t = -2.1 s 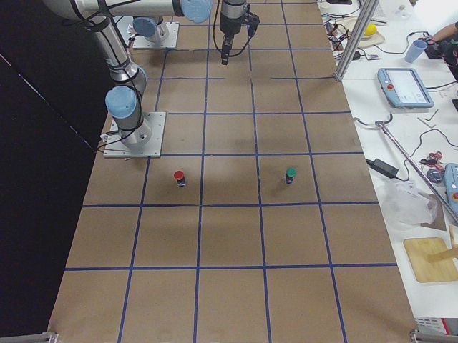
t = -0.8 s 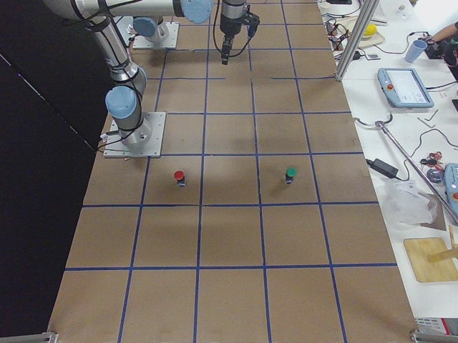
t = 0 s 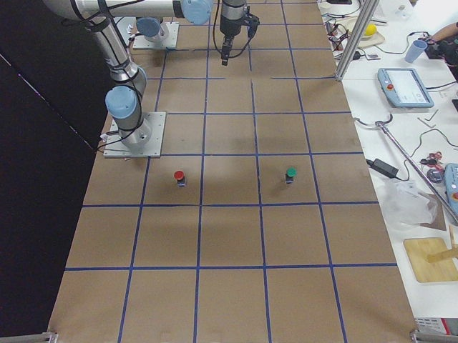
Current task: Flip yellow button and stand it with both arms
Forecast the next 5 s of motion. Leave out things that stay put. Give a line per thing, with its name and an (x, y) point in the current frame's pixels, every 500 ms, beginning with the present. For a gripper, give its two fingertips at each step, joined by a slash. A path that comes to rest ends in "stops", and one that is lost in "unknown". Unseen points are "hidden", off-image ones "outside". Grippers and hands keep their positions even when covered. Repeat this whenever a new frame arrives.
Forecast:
robot's left gripper: outside outside outside outside outside outside outside (239, 1)/(227, 4) (240, 4)/(228, 7) (240, 6)/(228, 8) (240, 8)/(228, 10)
robot's right gripper: (228, 50)/(224, 64) (228, 50)/(224, 64) (228, 50)/(224, 64) (228, 50)/(224, 64) (228, 50)/(225, 64) (230, 50)/(226, 64) (228, 52)/(224, 66) (229, 53)/(225, 67) (231, 59)/(227, 72) (235, 59)/(231, 73) (239, 59)/(234, 73)

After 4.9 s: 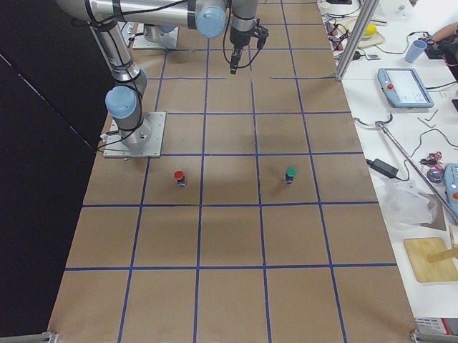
robot's left gripper: (240, 7)/(228, 9) (238, 9)/(231, 10) (238, 8)/(233, 9) (240, 7)/(235, 8) (238, 9)/(234, 7) (238, 9)/(235, 4) (238, 2)/outside outside stops
robot's right gripper: (239, 59)/(234, 73) (239, 59)/(235, 73) (244, 59)/(238, 73) (250, 60)/(242, 74) (261, 50)/(247, 64) (270, 30)/(251, 42) (269, 17)/(249, 26) (264, 9)/(244, 18) (261, 0)/(240, 8) outside/(234, 6) outside/(232, 5)

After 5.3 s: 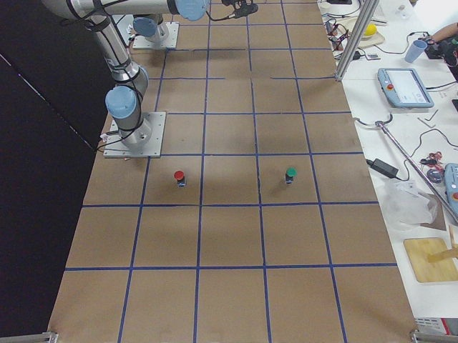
yellow push button: hidden hidden (230, 9) (228, 40) (226, 79) (224, 118) (233, 139) (242, 159) (248, 175) (245, 174) (244, 174)
robot's left gripper: outside outside (243, 1)/outside (243, 12)/outside (251, 14)/(248, 15) outside/(251, 2) outside stops
robot's right gripper: outside/(234, 5) (248, 1)/(238, 4) (250, 6)/(241, 10) (247, 34)/(239, 40) (239, 73)/(234, 81) (236, 111)/(235, 120) (244, 144)/(246, 153) (254, 165)/(256, 174) (254, 165)/(256, 172) (249, 166)/(250, 173) (245, 166)/(247, 174)

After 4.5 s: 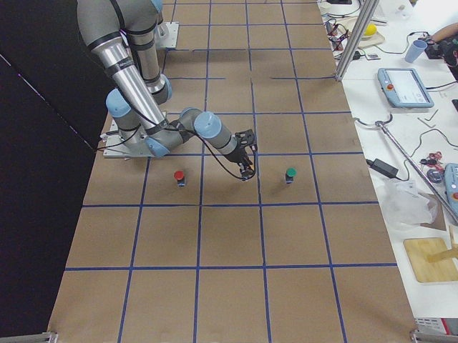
robot's right gripper: (249, 166)/(251, 173) (246, 166)/(247, 174) (244, 167)/(245, 175) (241, 166)/(243, 178) (238, 164)/(238, 182) (244, 144)/(241, 164) (254, 96)/(248, 113) (246, 53)/(240, 67) (235, 43)/(229, 56) (233, 49)/(227, 61) (233, 51)/(227, 64)

